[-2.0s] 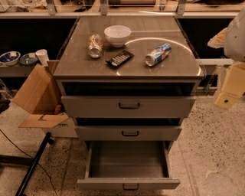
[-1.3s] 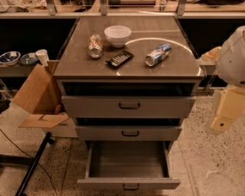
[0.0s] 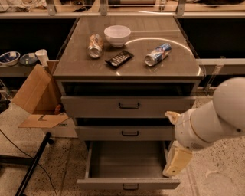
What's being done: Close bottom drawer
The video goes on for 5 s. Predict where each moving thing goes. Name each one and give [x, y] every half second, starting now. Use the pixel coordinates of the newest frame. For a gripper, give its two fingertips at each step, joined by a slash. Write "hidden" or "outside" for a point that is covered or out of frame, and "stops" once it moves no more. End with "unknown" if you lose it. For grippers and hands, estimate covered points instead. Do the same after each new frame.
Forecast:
robot gripper with yellow fingers: [165, 114]/[165, 174] [157, 125]/[154, 180] [149, 136]/[144, 186] [145, 137]/[140, 185] [141, 138]/[137, 184] [136, 141]/[133, 184] [134, 151]/[131, 190] [132, 160]/[129, 194] [132, 163]/[129, 194] [134, 164]/[131, 194] [142, 168]/[138, 194]

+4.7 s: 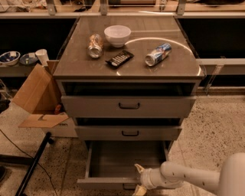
grey drawer with black handle: [129, 164] [129, 164] [129, 164] [129, 164] [129, 164] [129, 164] [129, 163] [128, 159] [128, 156] [128, 154] [128, 151]
robot gripper with yellow fingers: [135, 165]/[132, 194] [145, 170]/[141, 194] [152, 175]/[148, 194] [153, 187]/[149, 194] [149, 193]/[148, 194] [147, 192]/[147, 194] [147, 189]/[147, 191] [145, 184]/[145, 186] [142, 179]/[143, 181] [139, 176]/[140, 177] [136, 171]/[136, 173]

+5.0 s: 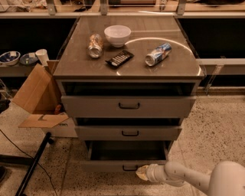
grey drawer with black handle: [128, 151] [128, 149] [128, 148] [128, 146] [128, 145] [128, 143] stops
robot gripper with yellow fingers: [136, 171]/[136, 173] [135, 169]/[136, 171] [134, 168]/[134, 170] [133, 166]/[134, 168] [134, 164]/[134, 166] [135, 159]/[135, 161] [137, 154]/[137, 155] [136, 152]/[137, 154] [137, 152]/[137, 154] [138, 153]/[139, 155] [142, 158]/[142, 160]

